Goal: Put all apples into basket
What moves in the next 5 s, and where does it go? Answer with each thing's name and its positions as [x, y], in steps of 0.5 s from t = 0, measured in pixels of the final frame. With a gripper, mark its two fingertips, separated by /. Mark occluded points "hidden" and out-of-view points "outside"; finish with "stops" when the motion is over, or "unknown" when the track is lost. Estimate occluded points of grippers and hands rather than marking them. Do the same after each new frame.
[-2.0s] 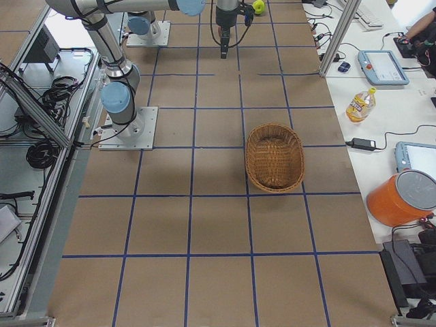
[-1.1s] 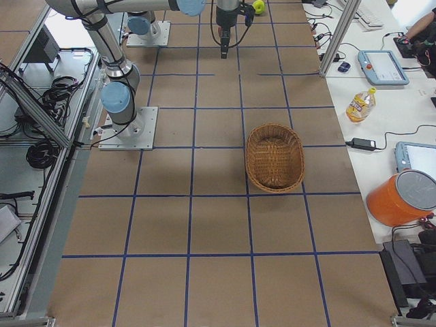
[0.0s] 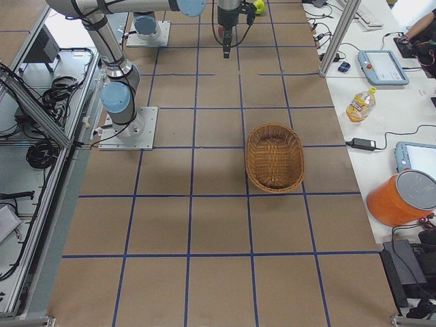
red apple: hidden hidden hidden hidden hidden hidden hidden hidden [244, 60] [245, 65] [247, 69]
robot's left gripper: outside/[230, 3] [228, 9]/[228, 16] [226, 18]/[227, 24] [226, 23]/[226, 28] [224, 27]/[225, 33] [226, 29]/[227, 34] [230, 29]/[232, 35] [241, 42]/[243, 48] [246, 58]/[248, 65] [246, 61]/[248, 70] [251, 30]/[254, 38]
robot's right gripper: [227, 45]/[226, 58] [227, 45]/[227, 58] [227, 45]/[226, 58] [227, 45]/[226, 58] [228, 45]/[227, 58] [227, 45]/[226, 58] [228, 46]/[227, 59] [229, 45]/[228, 59] [230, 46]/[229, 59] [232, 50]/[231, 63] [234, 58]/[234, 71]

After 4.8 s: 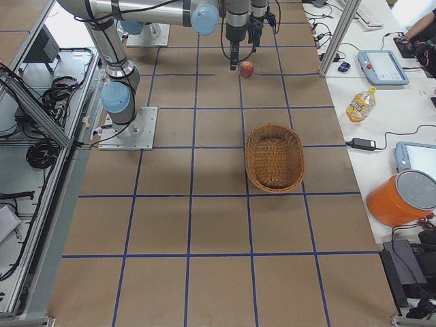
red apple: [247, 69] [247, 69] [247, 69] [247, 69] [247, 69] [247, 69] [249, 73] [255, 86] [261, 98] [266, 115] [270, 138]
dark purple-red apple: hidden hidden hidden hidden hidden hidden [228, 6] hidden hidden hidden [250, 65]
robot's left gripper: [250, 45]/[253, 53] [248, 6]/[250, 14] outside/[235, 2] outside/[229, 5] [223, 7]/[223, 14] [223, 8]/[222, 14] [232, 3]/[230, 9] [244, 7]/[243, 13] [246, 31]/[245, 38] [244, 54]/[244, 62] [244, 62]/[244, 70]
robot's right gripper: [234, 56]/[233, 70] [239, 61]/[237, 75] [248, 58]/[244, 70] [251, 56]/[246, 67] [250, 58]/[244, 69] [248, 62]/[244, 72] [248, 65]/[245, 73] [254, 61]/[250, 69] [263, 82]/[260, 92] [267, 121]/[265, 134] [273, 138]/[272, 151]

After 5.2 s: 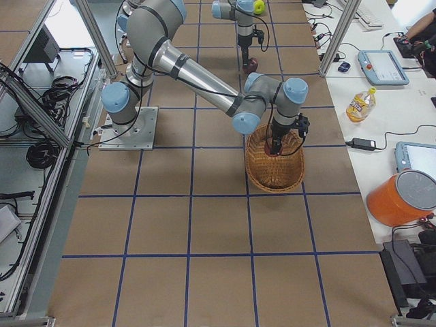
dark purple-red apple: [250, 65] [248, 66] [246, 66] [245, 66] [245, 66] [245, 66] [245, 66] [246, 66] [253, 70] [261, 76] [265, 125]
green apple: [258, 7] [258, 7] [258, 7] hidden hidden hidden [258, 7] [261, 5] hidden hidden [254, 59]
robot's left gripper: [245, 58]/[246, 66] [255, 26]/[256, 34] outside/[258, 5] outside outside/[254, 4] [257, 5]/[256, 8] [258, 6]/[257, 9] [260, 4]/[260, 7] [259, 10]/[259, 14] [255, 28]/[258, 33] [251, 51]/[253, 58]
robot's right gripper: [273, 141]/[272, 154] [273, 146]/[272, 159] [274, 137]/[273, 153] [272, 86]/[268, 101] [259, 56]/[253, 67] [253, 54]/[246, 65] [250, 59]/[244, 69] [247, 62]/[241, 71] [251, 59]/[246, 67] [262, 75]/[257, 85] [263, 121]/[262, 134]

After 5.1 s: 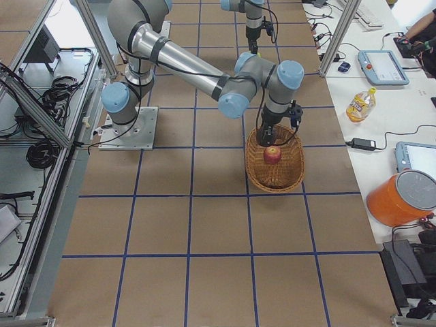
dark purple-red apple: [266, 136] [271, 163] [273, 169] [275, 173] stops
green apple: [254, 59] [251, 66] [250, 67] [249, 67] [249, 67] [249, 67] hidden [249, 67] stops
robot's left gripper: [251, 54]/[253, 61] [250, 57]/[252, 67] [252, 31]/[254, 40] outside/[248, 5] outside outside outside outside stops
robot's right gripper: [263, 130]/[262, 145] [268, 161]/[268, 176] [269, 163]/[268, 178] [272, 166]/[272, 181] [272, 165]/[272, 182] [268, 149]/[267, 167] [265, 89]/[261, 105] [262, 60]/[257, 73] [257, 56]/[253, 67] [248, 55]/[246, 66] [247, 61]/[245, 72]

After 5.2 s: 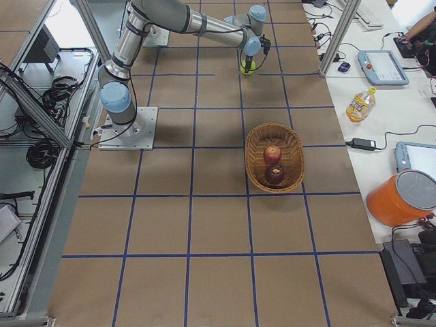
green apple: [248, 67] [258, 80] [269, 93] [273, 108] [273, 125] [271, 135] [265, 138] stops
robot's right gripper: [248, 64]/[247, 74] [256, 62]/[255, 71] [270, 77]/[268, 86] [273, 110]/[273, 121] [274, 126]/[274, 138] [272, 130]/[271, 142] [273, 127]/[272, 142] [262, 87]/[261, 102] [242, 47]/[240, 60] [224, 45]/[222, 57] [221, 45]/[219, 58]

